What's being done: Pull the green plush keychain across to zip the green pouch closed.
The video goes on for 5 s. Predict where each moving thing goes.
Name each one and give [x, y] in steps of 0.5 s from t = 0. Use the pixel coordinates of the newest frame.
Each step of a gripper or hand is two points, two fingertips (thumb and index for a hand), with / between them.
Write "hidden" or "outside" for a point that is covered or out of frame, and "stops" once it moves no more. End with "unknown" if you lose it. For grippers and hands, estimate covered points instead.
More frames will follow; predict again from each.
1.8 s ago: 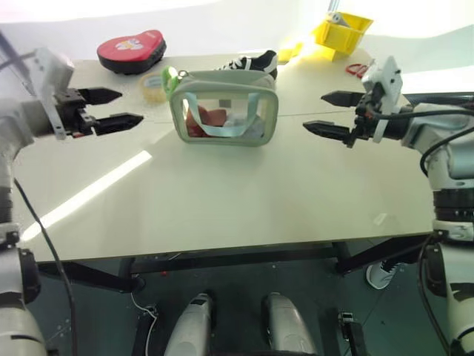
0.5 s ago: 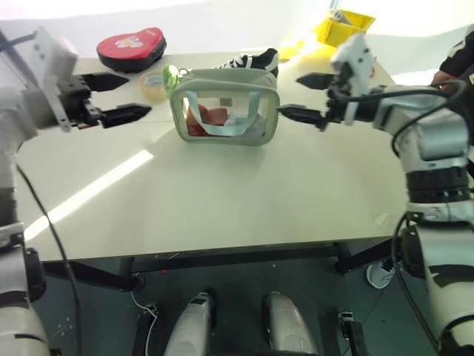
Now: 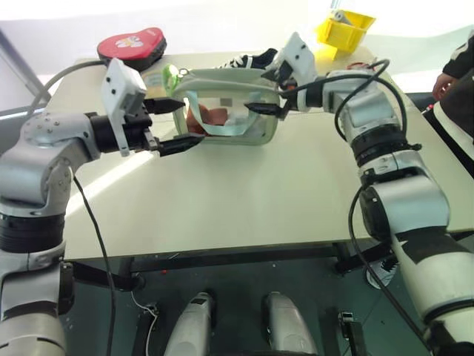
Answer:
green pouch with clear window: [224, 108] [220, 110] [220, 125] [217, 134] [215, 144] [213, 152] stops
green plush keychain: [171, 79] [161, 82] [164, 89] [159, 100] [154, 111] [153, 119] [151, 124] [151, 125] [151, 125] [152, 125] [151, 120]
left gripper: [186, 104]/[206, 136] [188, 105]/[210, 137] [130, 102]/[157, 129] [125, 102]/[151, 130] [120, 103]/[145, 131] [116, 102]/[141, 131] [118, 103]/[143, 133] [119, 107]/[144, 137] [118, 108]/[142, 136] [120, 113]/[143, 136] [127, 113]/[149, 132]
right gripper: [260, 76]/[243, 105] [256, 96]/[251, 105] [256, 116]/[251, 125] [254, 125]/[250, 134] [253, 134]/[249, 143] [253, 141]/[248, 151] [256, 137]/[253, 152] [264, 124]/[264, 153] [269, 132]/[267, 152] [271, 141]/[267, 149] [271, 138]/[267, 146]
human hand: [433, 92]/[436, 101] [423, 96]/[425, 103] [423, 96]/[427, 103] [422, 96]/[426, 103] [422, 97]/[425, 104] [422, 97]/[425, 104] [422, 96]/[425, 103] [421, 93]/[425, 100] [418, 93]/[422, 101] [426, 85]/[423, 94] [447, 57]/[430, 73]

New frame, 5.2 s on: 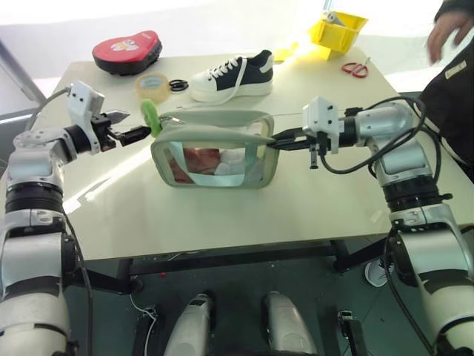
green plush keychain: [151, 118] [153, 119] [147, 111] [169, 111] [191, 112] [204, 113] [203, 113] [201, 112] [204, 112] [204, 113] [239, 95]
left gripper: [130, 113]/[152, 130] [148, 113]/[155, 122] [143, 105]/[144, 108] [142, 108]/[148, 123] [141, 110]/[152, 137] [147, 129]/[159, 159] [153, 141]/[160, 151] [154, 142]/[159, 148] stops
right gripper: [271, 137]/[267, 145] [271, 136]/[267, 145] [271, 136]/[267, 144] [271, 135]/[267, 144] [272, 135]/[267, 143] [272, 135]/[268, 143] [271, 135]/[266, 143] [266, 115]/[264, 151] [216, 82]/[204, 105] [217, 99]/[207, 113] [248, 89]/[244, 94]
human hand: [455, 46]/[433, 64] outside outside outside outside [420, 98]/[423, 105] [407, 94]/[411, 102] [411, 97]/[415, 105] [418, 105]/[422, 112] [413, 98]/[416, 106] [410, 96]/[413, 105]

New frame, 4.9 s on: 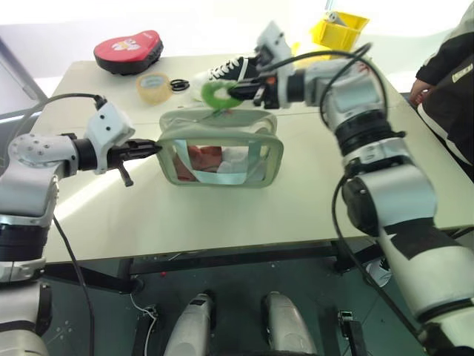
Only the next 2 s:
green plush keychain: [221, 94] [307, 100] [288, 157] [284, 162] [280, 166]
left gripper: [157, 142]/[162, 148] [158, 146]/[163, 152] [159, 146]/[165, 151] [159, 146]/[166, 153] [159, 142]/[169, 160]
right gripper: [231, 88]/[227, 92] [316, 96]/[313, 101] [287, 152]/[285, 157] [301, 133]/[295, 151] [305, 123]/[299, 154]
human hand: [410, 96]/[413, 105] outside [423, 102]/[427, 110] [429, 100]/[434, 106] [424, 97]/[429, 102]

